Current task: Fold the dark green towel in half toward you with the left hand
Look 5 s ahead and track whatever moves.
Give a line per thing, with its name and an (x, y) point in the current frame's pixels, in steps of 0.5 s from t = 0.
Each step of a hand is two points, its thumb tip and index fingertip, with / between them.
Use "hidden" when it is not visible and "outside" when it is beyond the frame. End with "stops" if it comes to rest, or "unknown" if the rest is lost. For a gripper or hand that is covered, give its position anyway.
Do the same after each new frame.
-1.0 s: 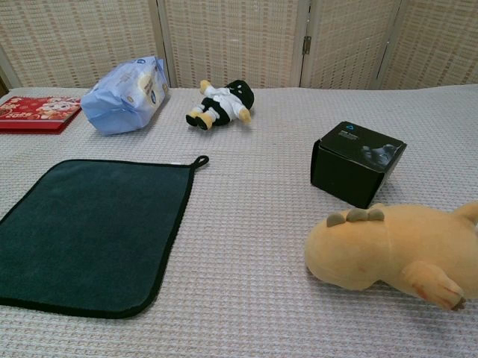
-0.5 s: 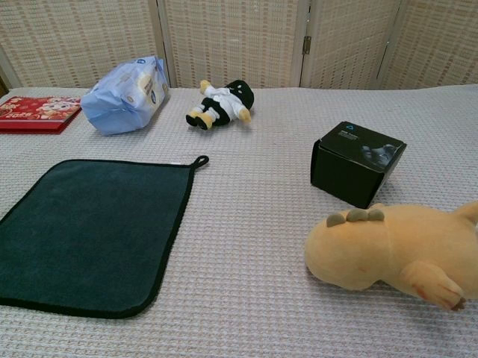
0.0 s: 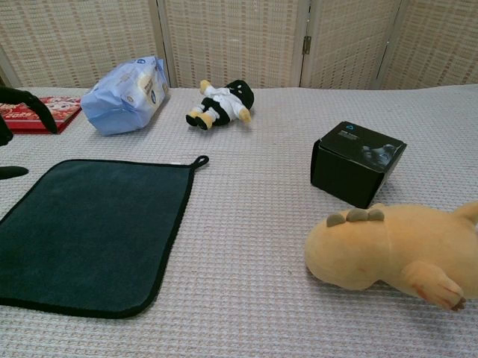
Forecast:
dark green towel with yellow underside: (85, 237) (85, 237) (85, 237) (85, 237) (85, 237) (85, 237) (85, 237) (86, 236) (83, 238) (76, 252) (71, 261)
left robot hand: (28, 171)/(56, 132) (84, 148)/(104, 125) (99, 148)/(113, 132) (114, 159)/(122, 146) (119, 165)/(126, 156) (122, 167)/(126, 161) (122, 169)/(123, 164) (124, 160)/(126, 155) (102, 175)/(106, 169) (74, 213)/(79, 206) (49, 239)/(55, 231)

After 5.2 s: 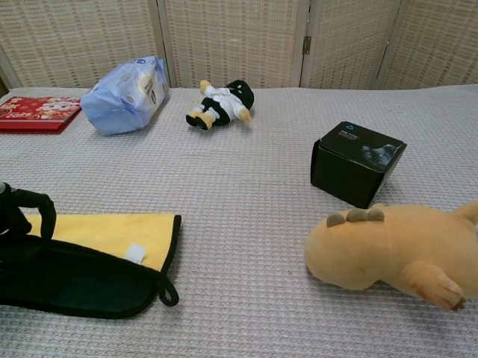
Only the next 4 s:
left robot hand: (39, 248)/(46, 239) (16, 276)/(31, 263) (4, 278)/(31, 243) outside (0, 269)/(16, 223) (0, 275)/(9, 231) (0, 283)/(1, 242) outside outside

